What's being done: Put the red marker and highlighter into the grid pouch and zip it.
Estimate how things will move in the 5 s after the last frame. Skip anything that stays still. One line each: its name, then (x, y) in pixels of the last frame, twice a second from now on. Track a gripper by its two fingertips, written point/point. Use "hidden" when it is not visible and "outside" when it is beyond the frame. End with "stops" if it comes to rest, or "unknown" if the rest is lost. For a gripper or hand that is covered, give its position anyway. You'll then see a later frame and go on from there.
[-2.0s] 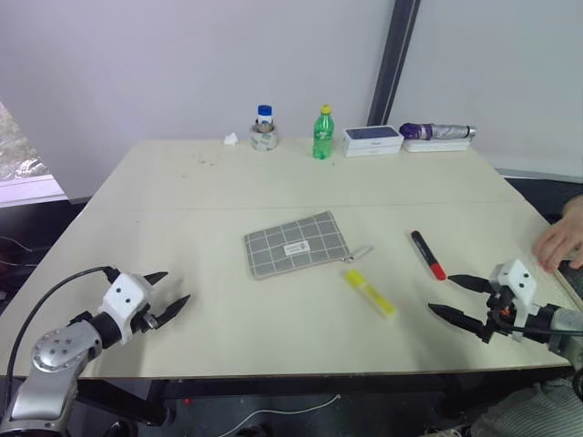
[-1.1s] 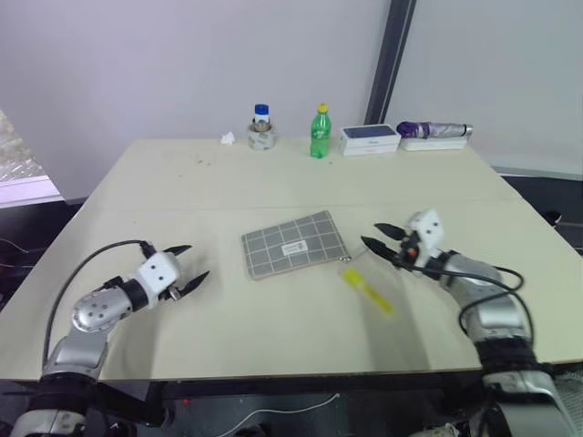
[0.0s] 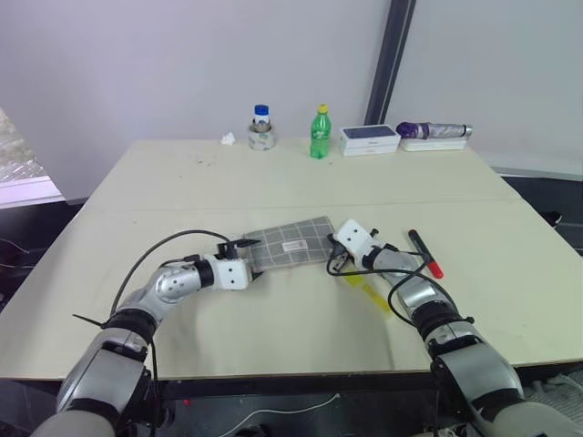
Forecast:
gray grid pouch: (291, 244) (286, 240) (282, 232) (284, 214) (281, 217) (284, 222) (297, 234) (299, 237) (284, 230) (285, 235) (288, 234)
yellow highlighter: (370, 293) (365, 291) (362, 290) (362, 290) (362, 290) (362, 290) hidden hidden hidden (368, 292) (360, 274)
left gripper: (261, 240)/(265, 270) (265, 254)/(263, 261) (256, 246)/(255, 253) (254, 223)/(255, 230) (251, 223)/(252, 230) (254, 227)/(255, 234) (266, 241)/(267, 247) (268, 242)/(269, 249) (255, 239)/(257, 246) (256, 243)/(258, 249) (259, 243)/(260, 249)
right gripper: (327, 247)/(328, 235) (328, 246)/(333, 234) (333, 251)/(355, 227) (317, 241)/(339, 223) (316, 230)/(329, 223) (313, 239)/(317, 235) (279, 250)/(283, 245) (260, 262)/(267, 252) (303, 290)/(320, 255) (356, 300)/(383, 287) (354, 283)/(368, 276)

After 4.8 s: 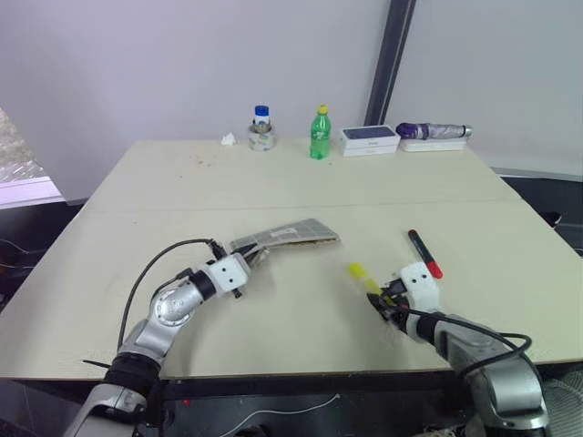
gray grid pouch: (288, 235) (289, 232) (295, 239) (296, 244) (290, 241) (285, 239) (290, 239) (291, 239) (299, 231) (300, 232) (300, 236)
yellow highlighter: (373, 286) (341, 257) (333, 257) (316, 256) hidden hidden hidden hidden hidden hidden hidden
black marker with red cap: (425, 254) (425, 254) (425, 254) (425, 254) (425, 254) (425, 254) (425, 254) (385, 236) (352, 253) stops
left gripper: (258, 243)/(260, 249) (260, 242)/(261, 249) (273, 255)/(272, 262) (275, 254)/(275, 262) (263, 245)/(263, 253) (255, 246)/(256, 254) (262, 246)/(262, 253) (263, 247)/(263, 254) (270, 242)/(270, 249) stops
right gripper: (366, 293)/(380, 288) (336, 267)/(350, 259) (326, 263)/(335, 253) (310, 260)/(313, 248) (299, 262)/(306, 232) (369, 263)/(397, 238) (417, 264)/(434, 253) (390, 251)/(399, 243) (358, 264)/(365, 255) stops

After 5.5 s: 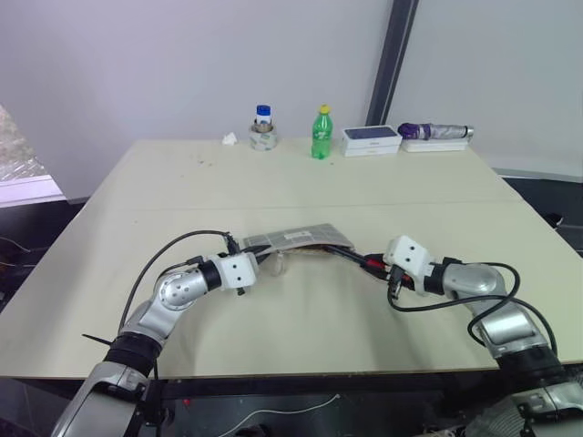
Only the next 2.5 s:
black marker with red cap: (352, 256) (315, 252) (285, 250) hidden hidden hidden
right gripper: (359, 264)/(364, 255) (333, 265)/(341, 242) (312, 263)/(327, 225) (283, 265)/(303, 242) (276, 265)/(291, 255) (334, 261)/(338, 256)

